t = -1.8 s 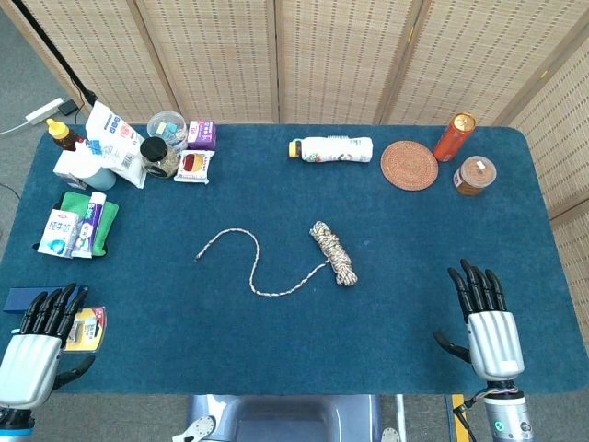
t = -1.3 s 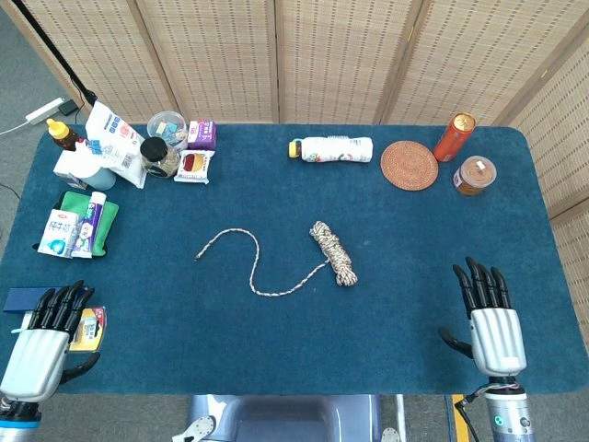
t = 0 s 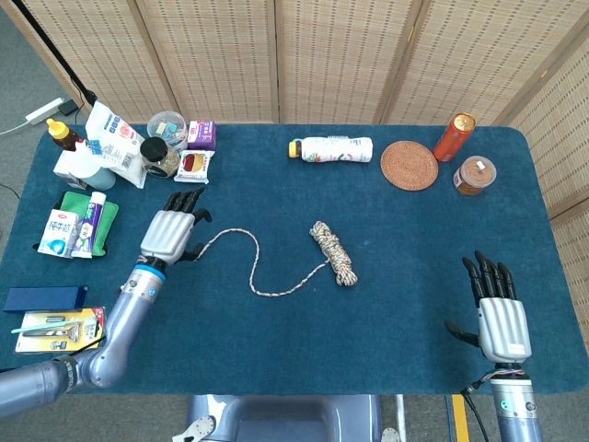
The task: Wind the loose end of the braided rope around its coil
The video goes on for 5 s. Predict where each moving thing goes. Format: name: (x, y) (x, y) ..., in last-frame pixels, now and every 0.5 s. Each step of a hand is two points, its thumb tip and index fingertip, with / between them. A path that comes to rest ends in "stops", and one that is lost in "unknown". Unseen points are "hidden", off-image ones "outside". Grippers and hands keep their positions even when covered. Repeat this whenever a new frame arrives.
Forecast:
left robot hand: (202, 246)/(211, 220) (218, 239)/(224, 219) (229, 237)/(234, 222) (234, 236)/(237, 224) (238, 235)/(242, 227) (242, 234)/(244, 228) (244, 234)/(246, 229) (247, 234)/(248, 230) (247, 232)/(248, 229) (240, 229)/(241, 225) (218, 226)/(219, 222)
right robot hand: (445, 321)/(463, 258) (450, 319)/(469, 256) (454, 317)/(473, 254) (455, 315)/(475, 253) (456, 315)/(477, 252) (456, 315)/(478, 253) (458, 316)/(480, 253) (458, 315)/(480, 252) (457, 316)/(479, 254) (454, 319)/(474, 256) (438, 320)/(453, 257)

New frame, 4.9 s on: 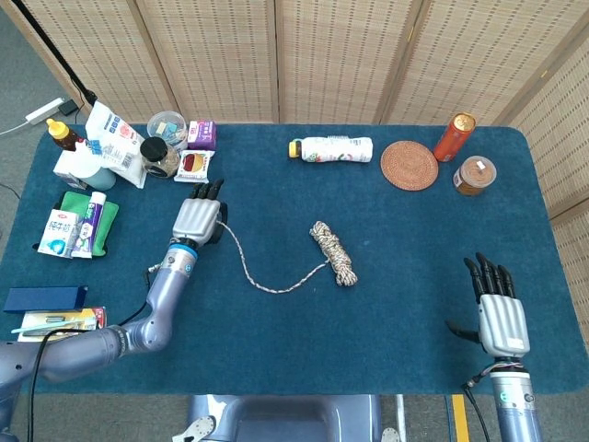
braided rope coil with loose end: (312, 255) (308, 255) (308, 255) (308, 255) (309, 255) (311, 254) (308, 255) (299, 259) (283, 271) (270, 284) (263, 295)
left robot hand: (223, 226)/(224, 222) (199, 229)/(201, 225) (199, 232)/(202, 228) (200, 235)/(204, 231) (200, 234)/(202, 230) (197, 234)/(200, 231) (197, 233)/(200, 230) (213, 225)/(216, 221) (239, 202)/(243, 197) (253, 186)/(257, 182) (263, 188)/(267, 183)
right robot hand: (447, 322)/(465, 259) (402, 313)/(406, 248) (355, 294)/(352, 234) (328, 275)/(326, 226) (339, 268)/(340, 219) (344, 263)/(344, 227) (342, 262)/(339, 236) (330, 270)/(322, 243) (310, 289)/(296, 260) (295, 307)/(279, 278) (281, 317)/(269, 289)

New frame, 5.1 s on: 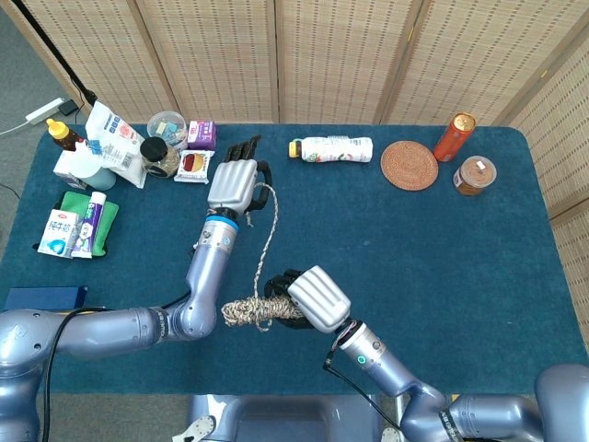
braided rope coil with loose end: (261, 297) (267, 274) (284, 235) (306, 219) (311, 224) (314, 230) (313, 237) (295, 247) (286, 257) (295, 244) (298, 249)
left robot hand: (265, 188)/(269, 183) (253, 204)/(256, 201) (238, 225)/(242, 221) (239, 242)/(243, 239) (251, 243)/(255, 239) (260, 234)/(265, 230) (267, 224)/(271, 220) (266, 218)/(270, 214) (265, 212)/(269, 208) (268, 226)/(273, 223) (291, 242)/(297, 237)
right robot hand: (279, 319)/(267, 291) (281, 292)/(274, 264) (295, 248)/(297, 222) (319, 229)/(323, 205) (324, 235)/(328, 211) (328, 242)/(329, 218) (327, 250)/(327, 225) (312, 261)/(307, 236) (302, 272)/(294, 247) (307, 257)/(304, 231) (306, 260)/(304, 234)

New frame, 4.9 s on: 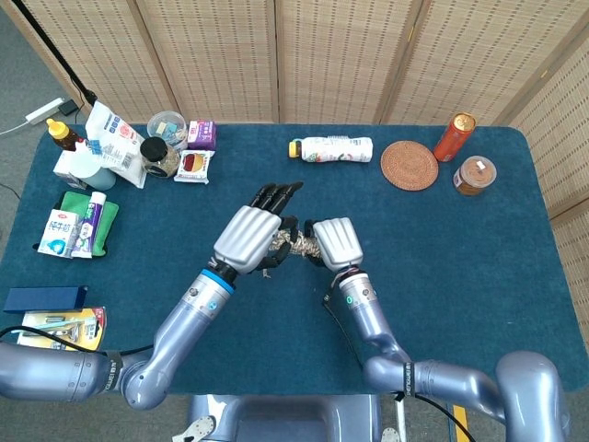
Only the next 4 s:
braided rope coil with loose end: (300, 246) (288, 262) (280, 265) (274, 268) (273, 270) (275, 269) (280, 264) (285, 251) (301, 236)
left robot hand: (288, 244)/(294, 239) (305, 233)/(308, 228) (291, 219)/(295, 215) (279, 216)/(282, 212) (274, 220)/(279, 213) (272, 217)/(277, 172) (261, 211)/(269, 162) (235, 213)/(243, 161) (185, 230)/(192, 176)
right robot hand: (308, 257)/(306, 231) (298, 273)/(293, 247) (291, 280)/(284, 255) (287, 285)/(281, 259) (285, 285)/(280, 260) (287, 284)/(282, 258) (291, 276)/(287, 251) (296, 265)/(294, 239) (310, 250)/(311, 224)

